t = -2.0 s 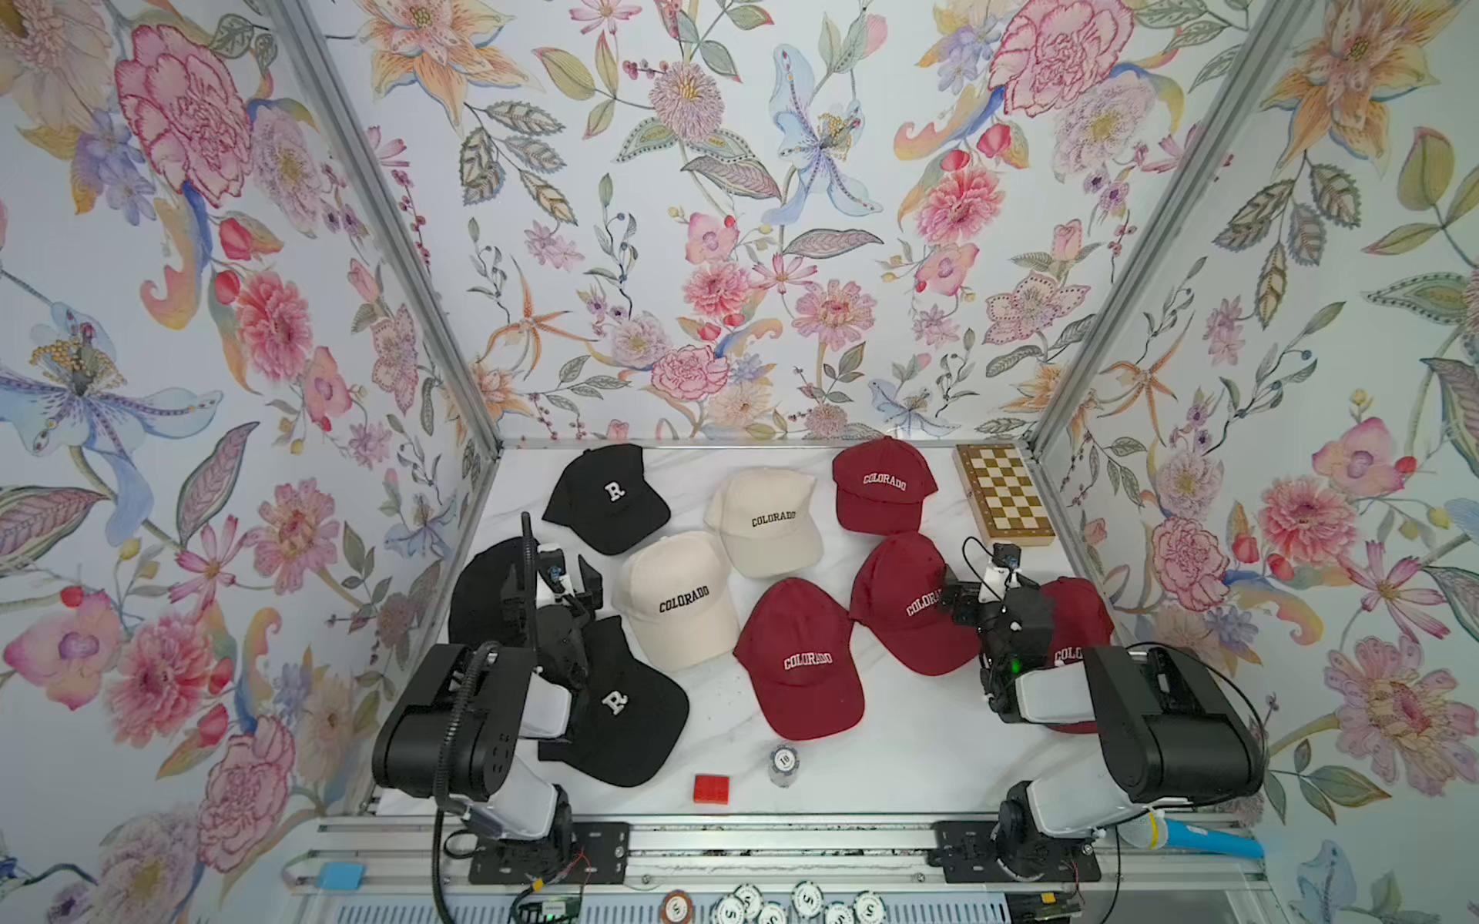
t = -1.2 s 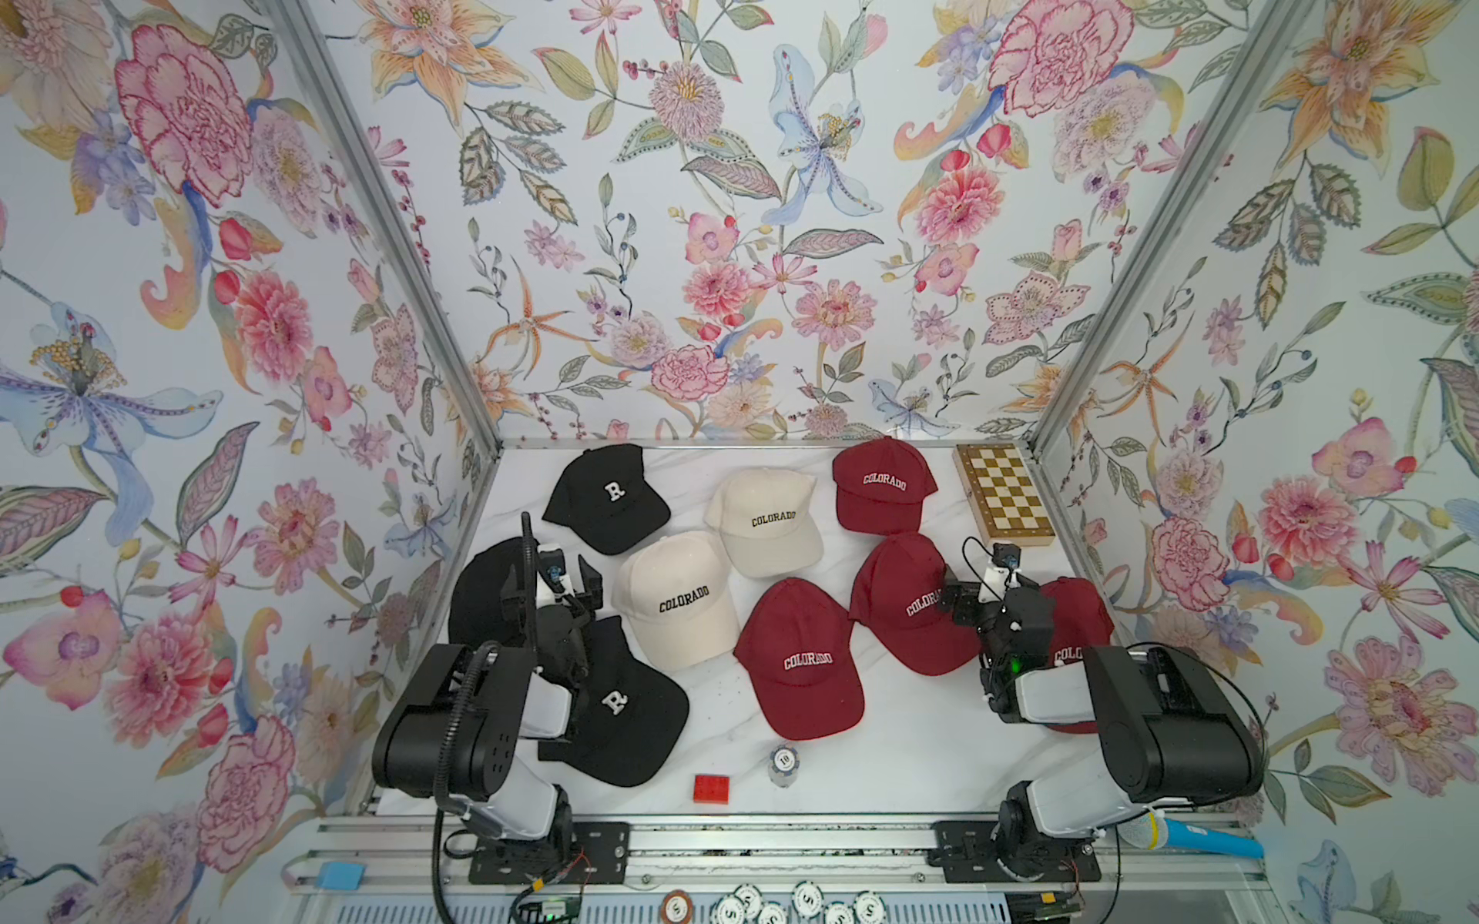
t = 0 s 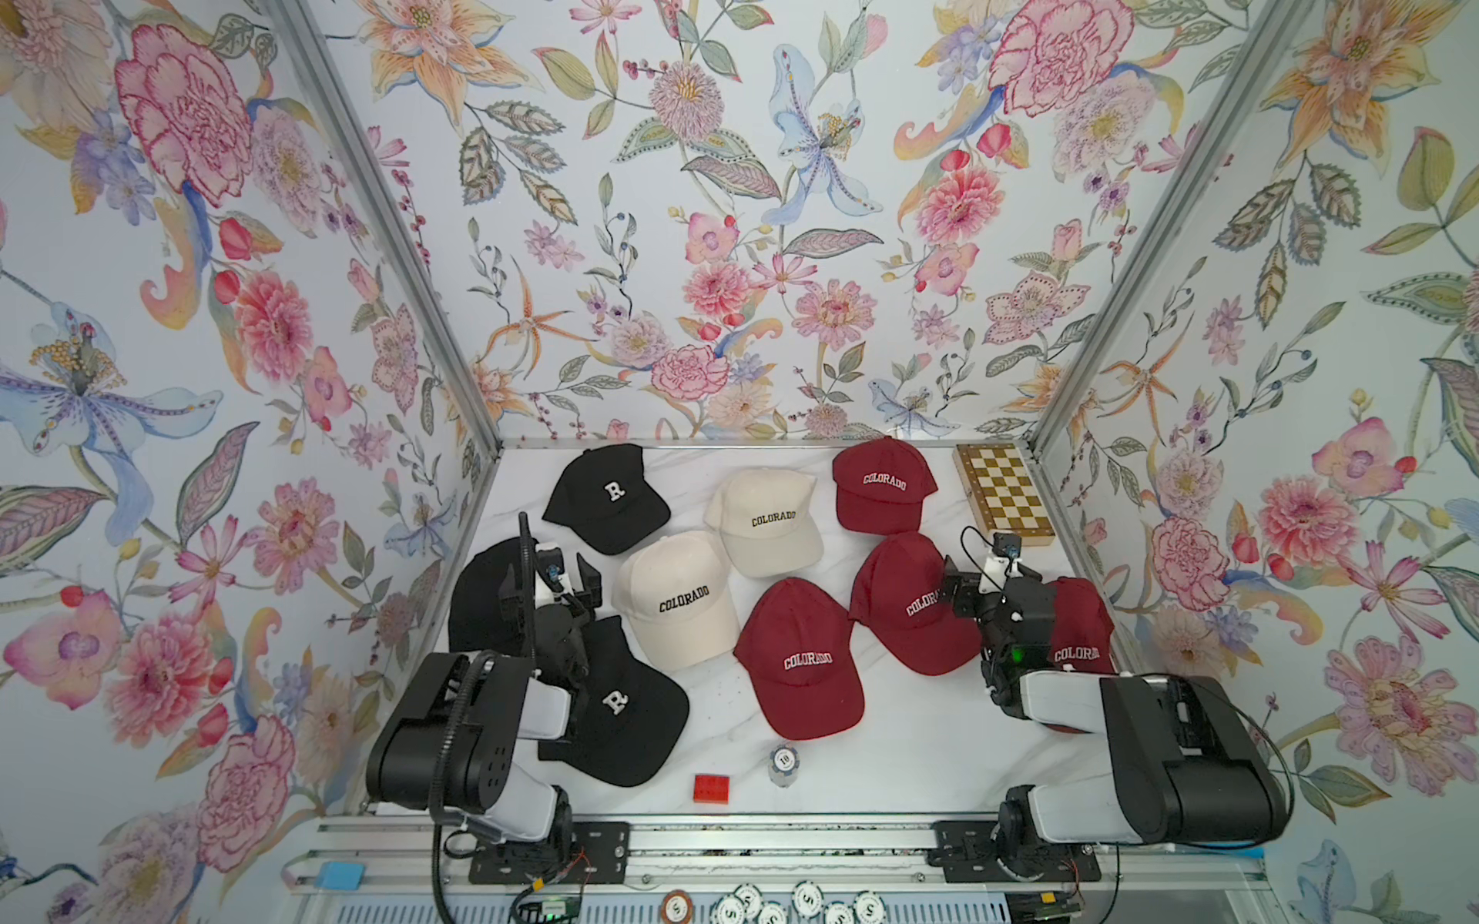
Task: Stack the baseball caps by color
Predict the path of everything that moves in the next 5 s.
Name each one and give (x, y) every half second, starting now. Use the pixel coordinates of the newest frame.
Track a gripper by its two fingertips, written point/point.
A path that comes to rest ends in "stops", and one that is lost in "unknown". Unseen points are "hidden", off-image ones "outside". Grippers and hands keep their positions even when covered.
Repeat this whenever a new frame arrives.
red Colorado cap: (915, 603) (915, 603) (915, 603) (915, 603) (915, 603) (915, 601) (915, 601) (908, 598) (901, 571) (847, 595) (832, 647)
left gripper: (515, 559)/(578, 552) (508, 483)/(575, 476) (599, 504)/(669, 498) (631, 513)/(705, 511) (716, 522)/(776, 531) (728, 527)/(788, 538) (730, 529)/(790, 541) (728, 527)/(786, 538) (698, 529)/(763, 536) (612, 541)/(690, 543) (597, 578)/(681, 580)
right gripper: (938, 594)/(950, 559) (943, 529)/(952, 490) (893, 541)/(893, 504) (887, 554)/(885, 517) (899, 566)/(897, 531) (890, 589)/(890, 554) (904, 589)/(899, 561) (908, 584)/(906, 568) (910, 568)/(908, 554) (866, 597)/(864, 584) (826, 651)/(824, 640)

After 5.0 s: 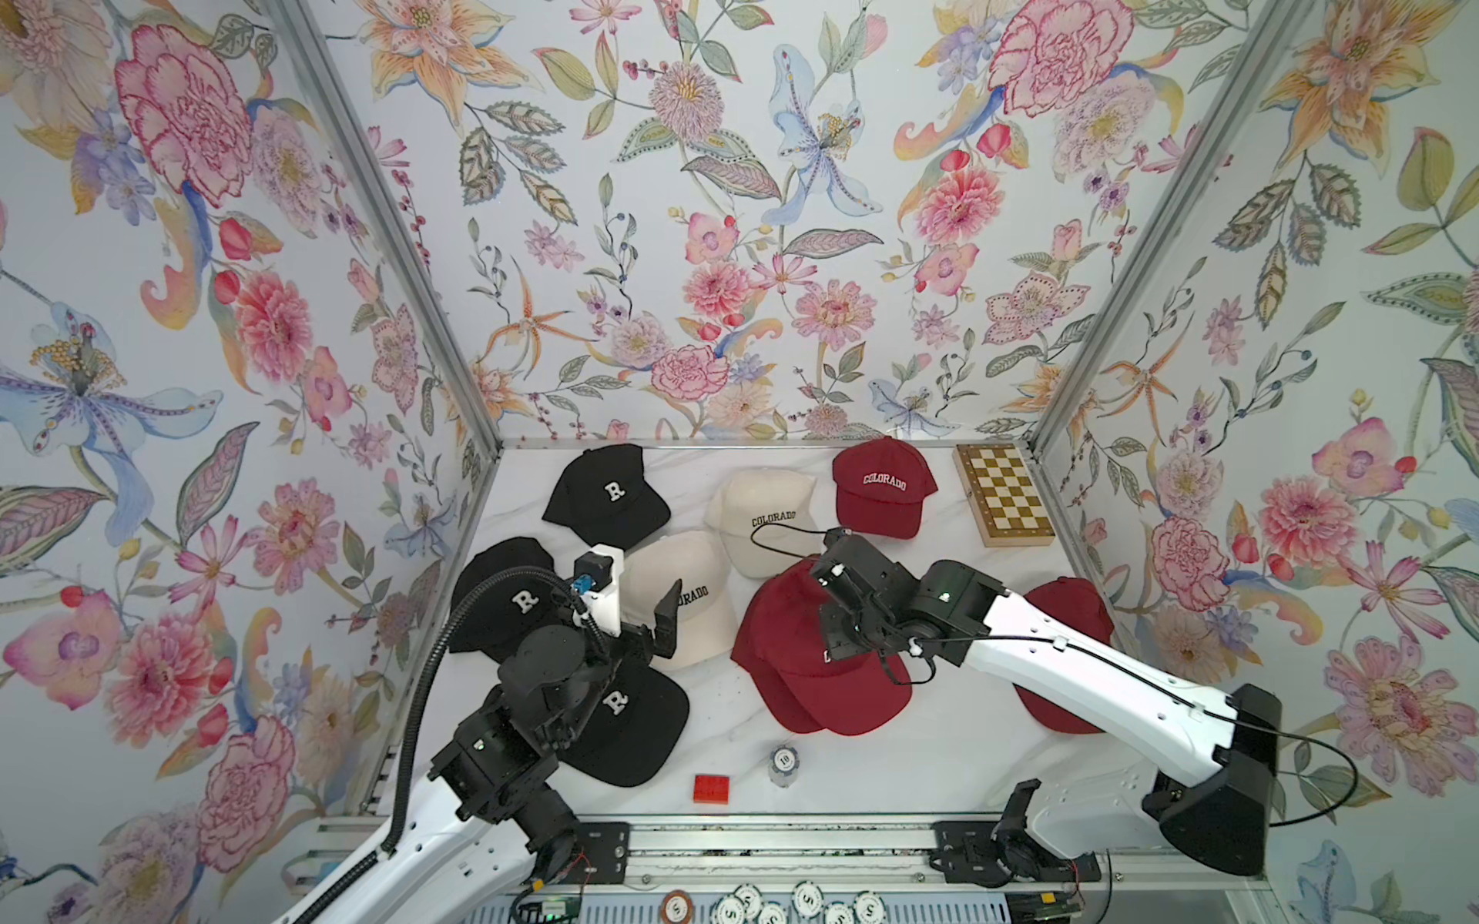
red Colorado cap: (832, 647) (825, 651) (812, 656) (811, 660) (800, 656) (796, 650) (796, 654) (810, 658) (834, 644) (866, 634) (883, 631)
red Colorado cap: (800, 654) (800, 654) (800, 654) (800, 654) (789, 652) (786, 651) (786, 652) (794, 649) (820, 635) (853, 623) (871, 619)
left gripper: (599, 577)/(682, 580) (581, 584)/(667, 586) (587, 587)/(670, 589) (587, 587)/(670, 589) (589, 587)/(672, 589) (589, 587)/(673, 587) (588, 584)/(672, 586) (589, 581)/(672, 583) (596, 577)/(677, 579) (611, 568)/(689, 570) (626, 557)/(703, 560)
right gripper: (827, 651)/(825, 640) (812, 649)/(810, 638) (798, 651)/(796, 640) (795, 651)/(793, 640) (780, 647)/(778, 636) (783, 649)/(780, 637) (782, 651)/(780, 639) (791, 645)/(789, 634) (814, 634)/(812, 622) (846, 621)/(844, 608) (859, 606)/(856, 586)

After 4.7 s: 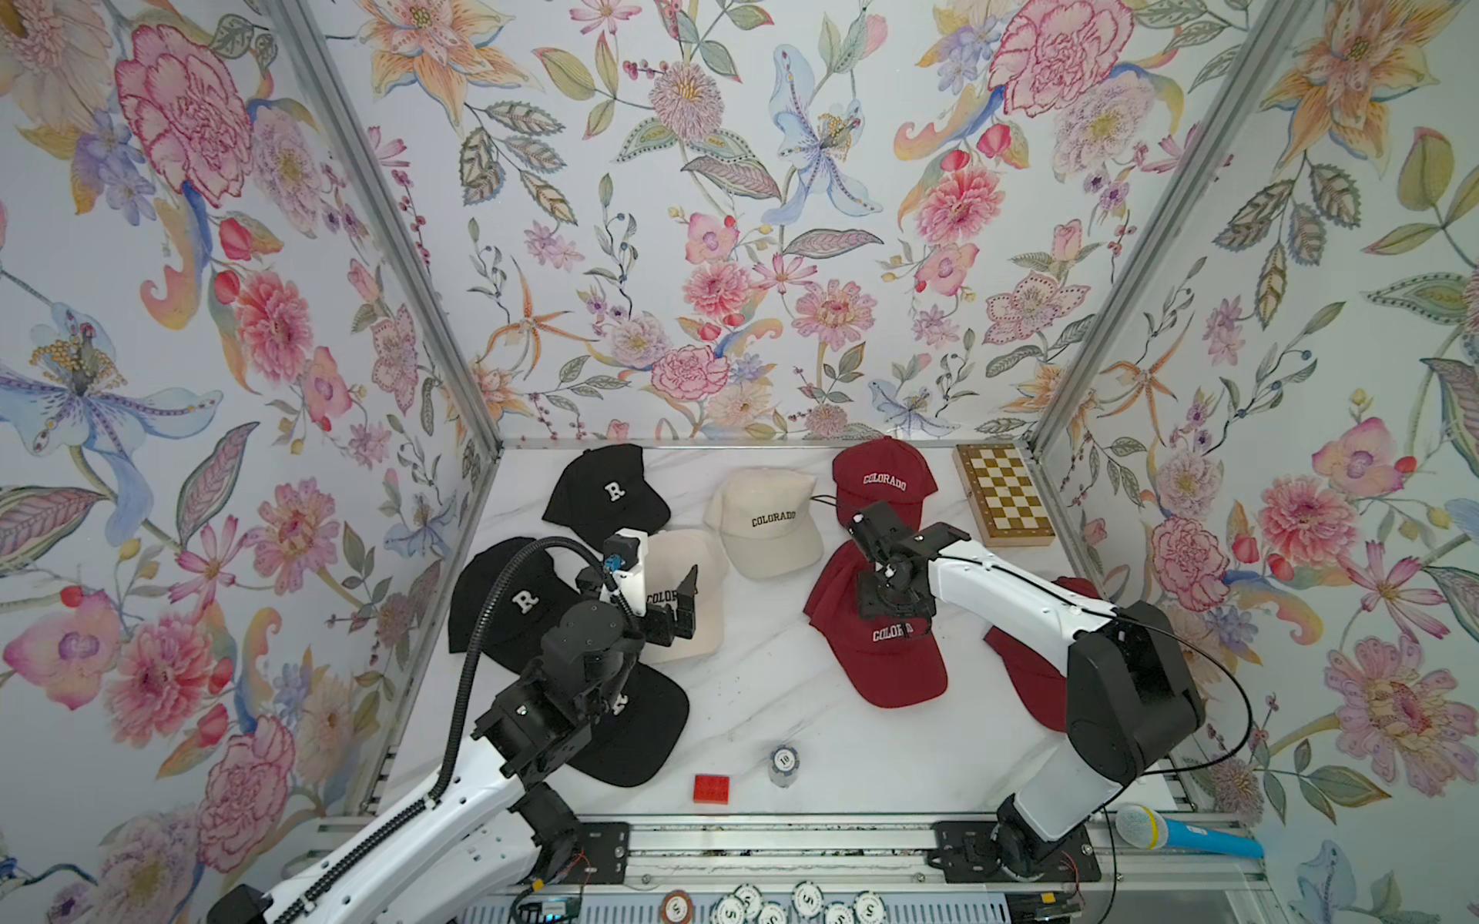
red Colorado cap: (1058, 654) (1058, 654) (1058, 654) (1058, 654) (1058, 654) (1058, 654) (1058, 654) (1058, 654) (1043, 651) (1018, 646) (993, 641)
left gripper: (622, 561)/(698, 564) (631, 554)/(707, 557) (639, 547)/(715, 551) (645, 544)/(720, 548) (691, 530)/(757, 539) (766, 517)/(821, 533) (864, 522)/(910, 550) (885, 511)/(931, 538) (879, 518)/(925, 546) (858, 532)/(905, 558) (828, 547)/(877, 570)
right gripper: (864, 614)/(862, 601) (854, 598)/(852, 572) (846, 583)/(843, 548) (846, 574)/(843, 539) (904, 574)/(907, 537) (979, 582)/(991, 544) (1021, 601)/(1040, 564) (1026, 608)/(1045, 573) (1021, 608)/(1037, 573) (1005, 607)/(1025, 574) (987, 607)/(1011, 577)

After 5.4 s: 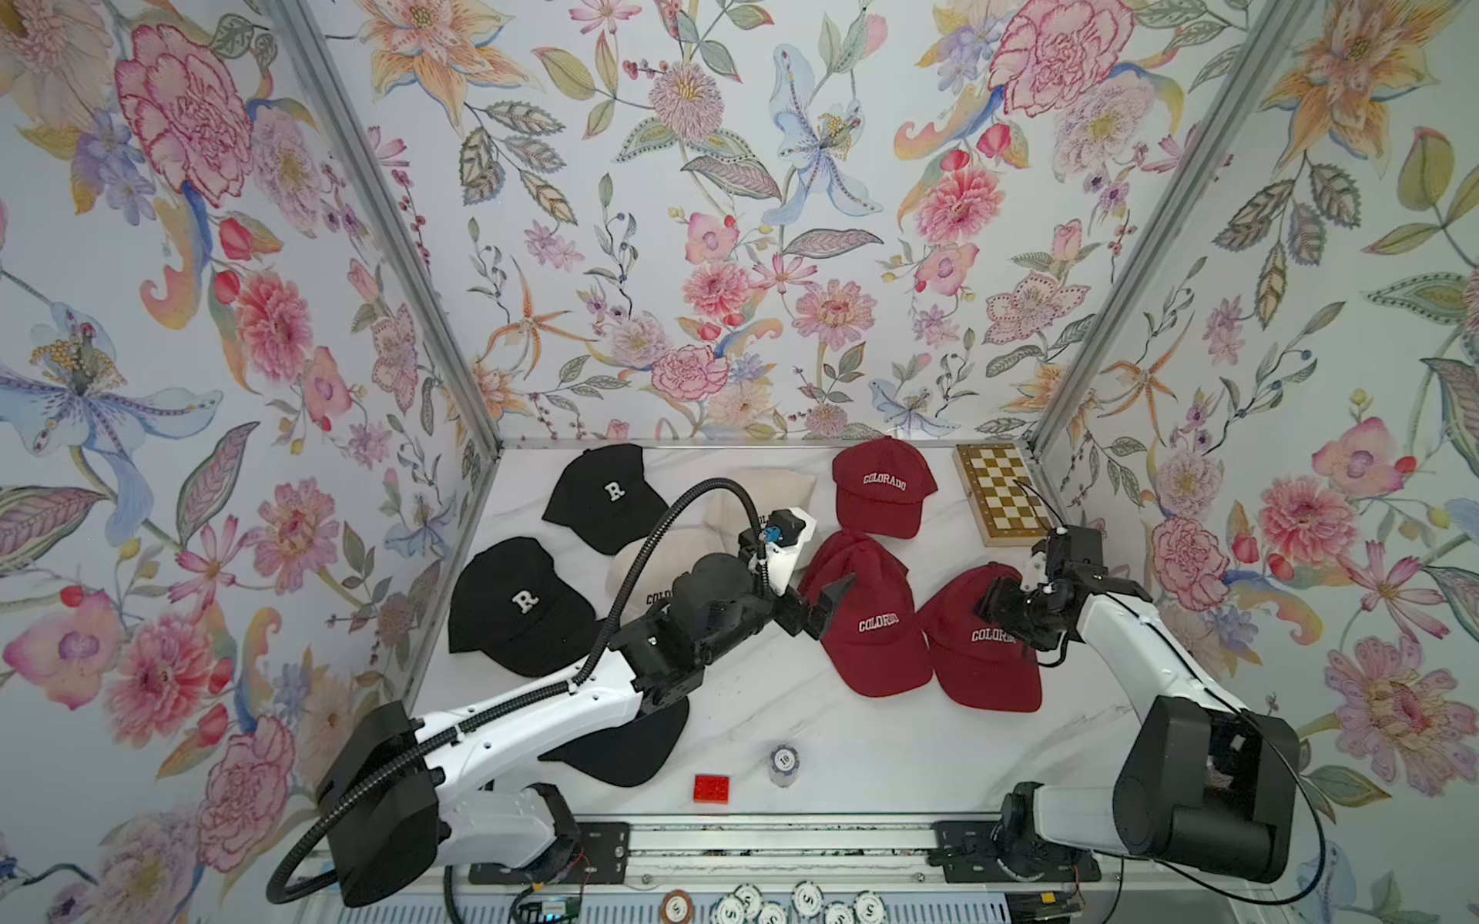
red Colorado cap: (980, 635) (977, 631) (987, 627) (991, 573) (922, 566) (922, 577) (918, 619) (905, 623) (892, 618) (885, 624) (879, 620)
left gripper: (804, 554)/(855, 575) (795, 552)/(848, 573) (795, 552)/(848, 573) (788, 550)/(841, 571) (770, 547)/(825, 566) (760, 550)/(818, 566) (769, 554)/(824, 573) (765, 555)/(820, 573) stops
right gripper: (977, 614)/(996, 584) (989, 624)/(1001, 594) (994, 619)/(1001, 598) (998, 575)/(1003, 559) (945, 580)/(945, 561) (952, 591)/(952, 571) (941, 616)/(941, 600) (921, 616)/(920, 600) (902, 613)/(900, 595) (894, 624)/(891, 603) (886, 625)/(883, 597)

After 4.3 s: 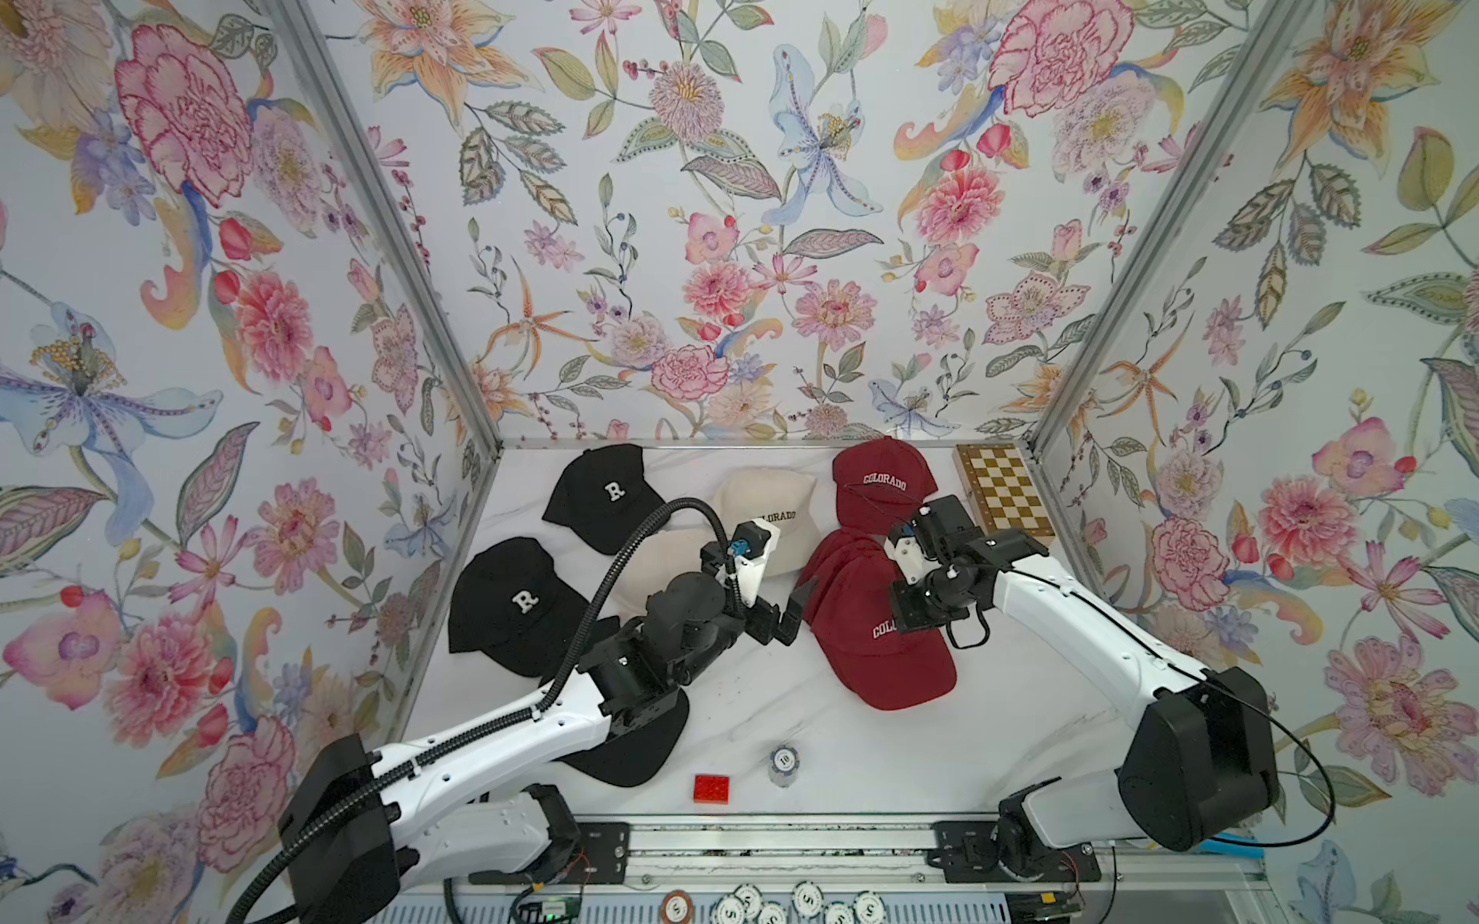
left gripper: (763, 561)/(818, 577) (759, 562)/(815, 578) (756, 563)/(811, 579) (760, 558)/(815, 574) (795, 528)/(847, 546) (841, 501)/(891, 523) (790, 457)/(837, 470) (765, 457)/(812, 467) stops
right gripper: (897, 624)/(894, 605) (889, 625)/(886, 599) (882, 625)/(878, 594) (882, 612)/(878, 574) (912, 539)/(909, 500) (925, 506)/(924, 467) (895, 478)/(895, 440) (871, 470)/(874, 437) (865, 471)/(870, 440) (870, 472)/(873, 447) (873, 473)/(876, 454)

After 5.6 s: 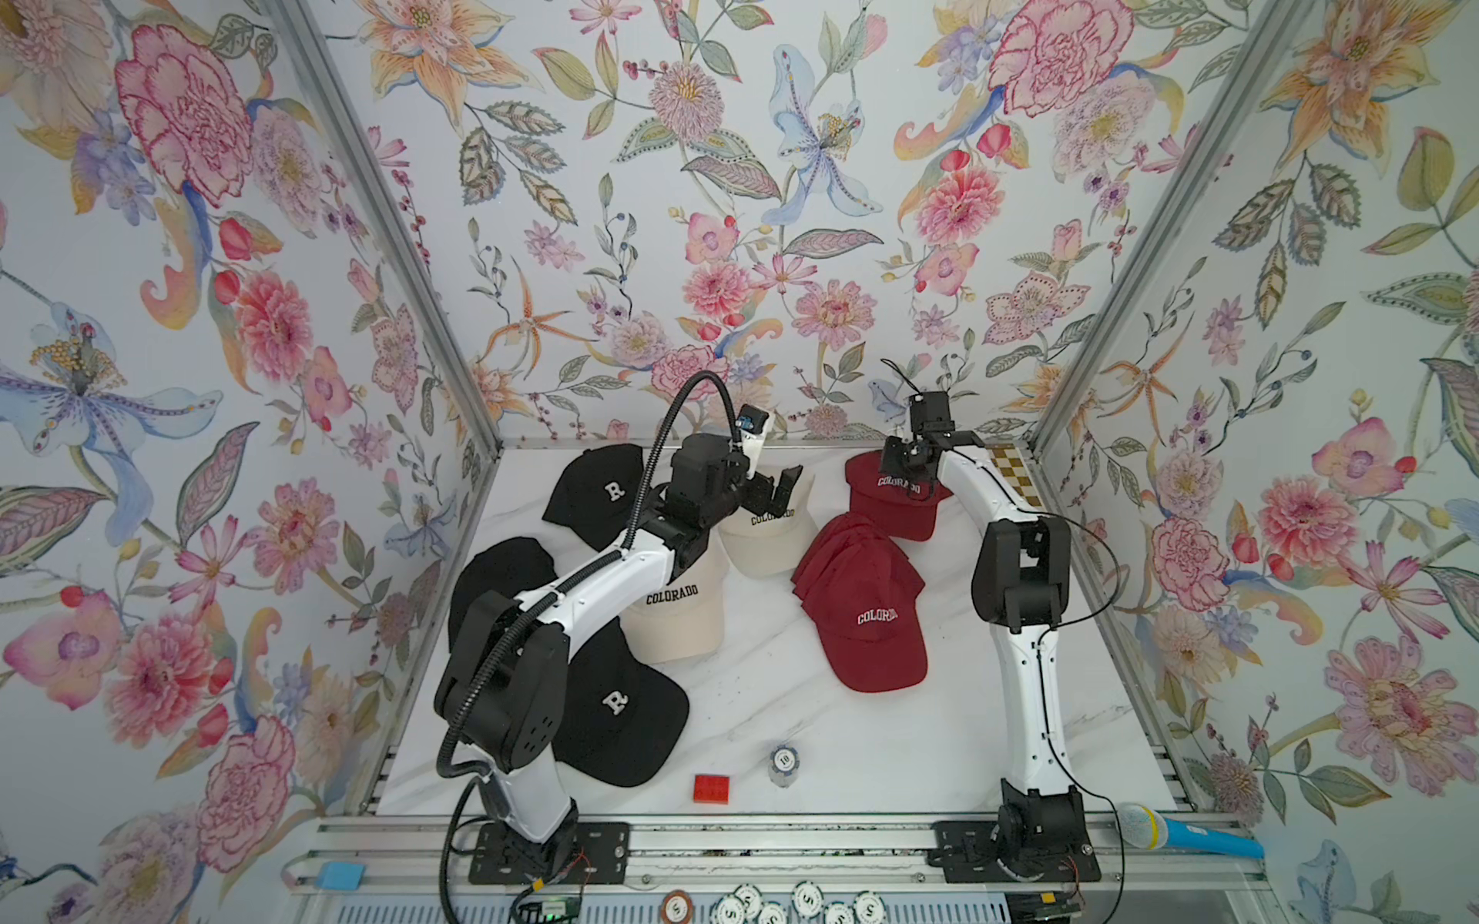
red Colorado cap: (894, 492) (894, 476) (905, 481) (919, 479) (923, 502) (919, 544) (910, 595) (900, 613) (887, 620) stops
left gripper: (756, 457)/(804, 467) (756, 457)/(804, 467) (758, 455)/(806, 464) (757, 463)/(807, 472) (743, 478)/(796, 488) (719, 496)/(780, 507) (694, 545)/(761, 557) stops
right gripper: (883, 471)/(885, 455) (895, 453)/(897, 437) (903, 456)/(905, 440) (915, 458)/(917, 442) (919, 489)/(921, 472) (921, 542)/(921, 523) (909, 591)/(907, 572) (894, 613)/(891, 596) (882, 620)/(880, 604) (868, 631)/(864, 615) (861, 639)/(852, 613)

